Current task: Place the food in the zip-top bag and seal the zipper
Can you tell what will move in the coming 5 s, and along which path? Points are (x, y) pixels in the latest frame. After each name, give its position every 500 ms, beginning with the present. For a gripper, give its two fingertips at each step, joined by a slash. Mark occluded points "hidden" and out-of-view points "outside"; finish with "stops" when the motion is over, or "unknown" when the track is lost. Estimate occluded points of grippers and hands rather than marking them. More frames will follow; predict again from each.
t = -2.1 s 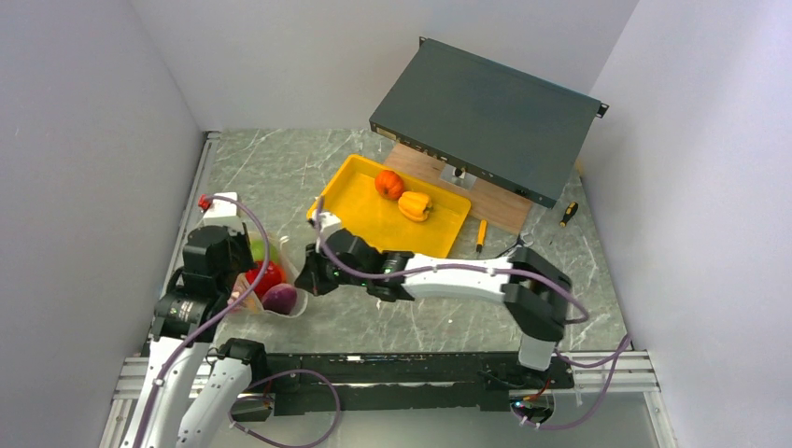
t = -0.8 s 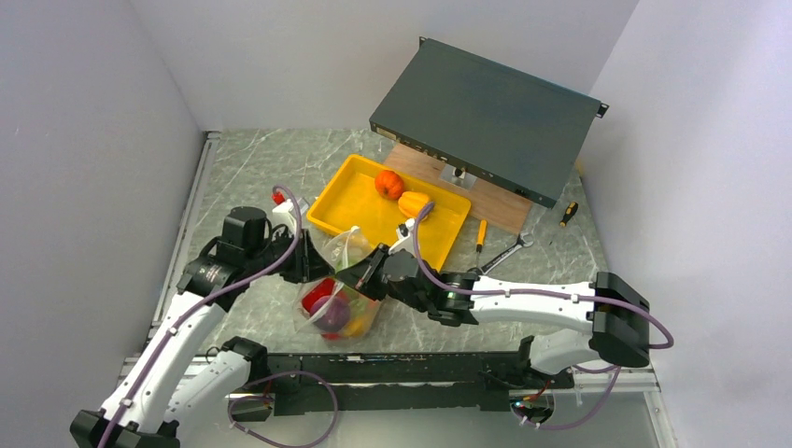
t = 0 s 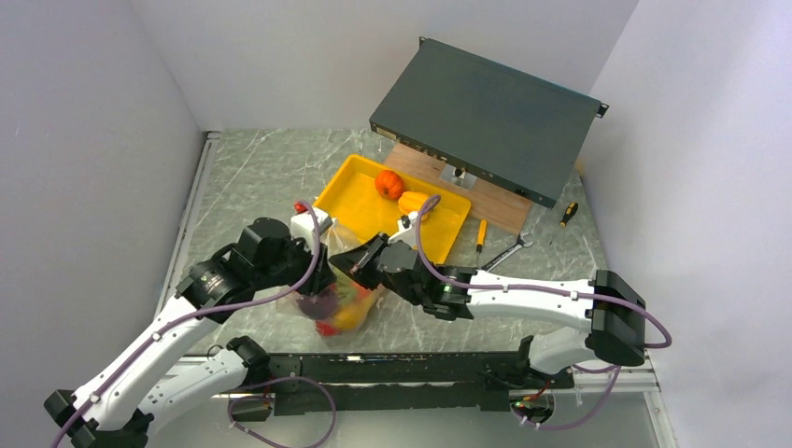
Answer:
clear zip-top bag of toy food: (337, 287) (342, 289) (347, 295) (349, 310) (350, 308) (354, 303) (365, 301) stops
robot's left gripper: (327, 272)/(335, 277) (321, 271)/(321, 271) (331, 286)/(331, 286) (340, 292)/(340, 292) (341, 288)/(342, 294) (351, 239)/(370, 271) (377, 256)/(382, 269) (375, 270)/(375, 270) (370, 274)/(370, 274) (373, 254)/(384, 282) (384, 252)/(391, 277)
robot's right gripper: (332, 258)/(332, 258) (369, 237)/(392, 227) (380, 273)/(384, 243) (381, 281)/(375, 256) (372, 268)/(372, 267) (378, 261)/(378, 260) (386, 267)/(386, 265) (386, 279)/(384, 270) (381, 280)/(380, 272) (377, 280)/(377, 279) (378, 280)/(378, 280)

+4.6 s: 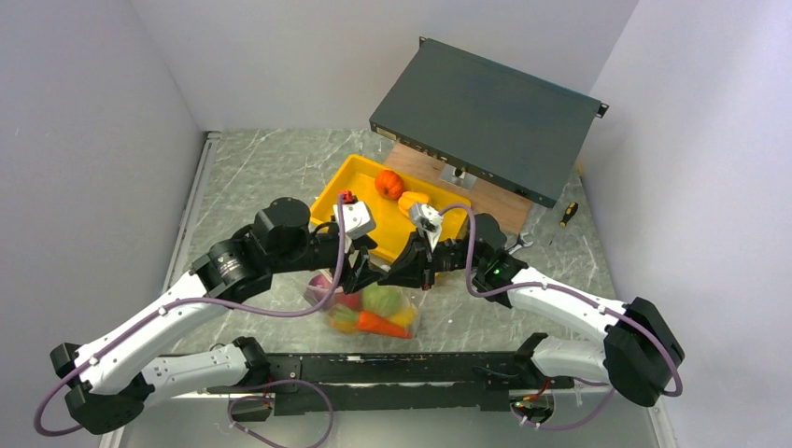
clear zip-top bag of toy food: (364, 304) (364, 304) (364, 304) (364, 306) (363, 307) (360, 303) (357, 298) (360, 298) (358, 296) (350, 294) (335, 288)
robot's left gripper: (378, 247)/(388, 274) (385, 256)/(391, 277) (386, 263)/(390, 274) (385, 271)/(386, 272) (377, 274)/(378, 275) (350, 282)/(351, 283) (322, 295)/(322, 296) (304, 304)/(305, 305) (293, 309)/(294, 310) (273, 310)/(292, 321) (249, 285)/(277, 296)
robot's right gripper: (377, 281)/(377, 280) (378, 281)/(378, 281) (377, 282)/(377, 281) (374, 282)/(374, 282) (377, 279)/(377, 278) (385, 264)/(385, 264) (395, 251)/(395, 251) (400, 246)/(400, 246) (399, 247)/(399, 247) (396, 246)/(396, 246) (338, 244)/(338, 244)

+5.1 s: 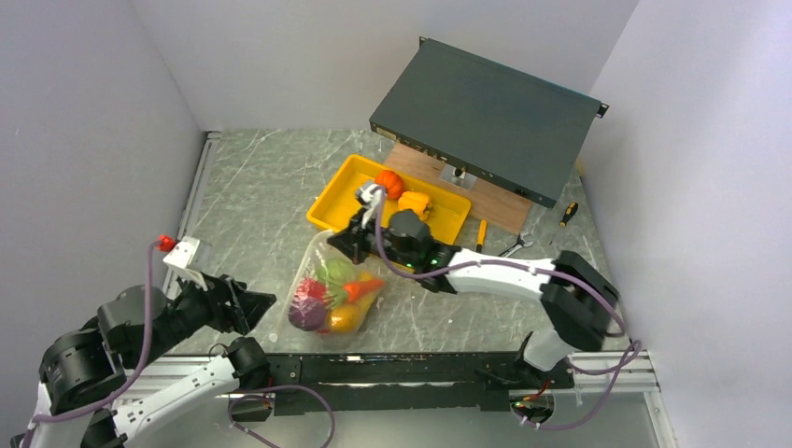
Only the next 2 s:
clear zip-top bag of toy food: (332, 286) (303, 282) (298, 281) stops
robot's left gripper: (247, 284)/(275, 295) (248, 279)/(274, 286) (252, 265)/(279, 269) (264, 232)/(298, 237) (217, 199)/(248, 211)
robot's right gripper: (327, 240)/(328, 240) (293, 235)/(293, 235) (304, 241)/(334, 220) (456, 211)/(497, 189) (538, 215)/(575, 198)

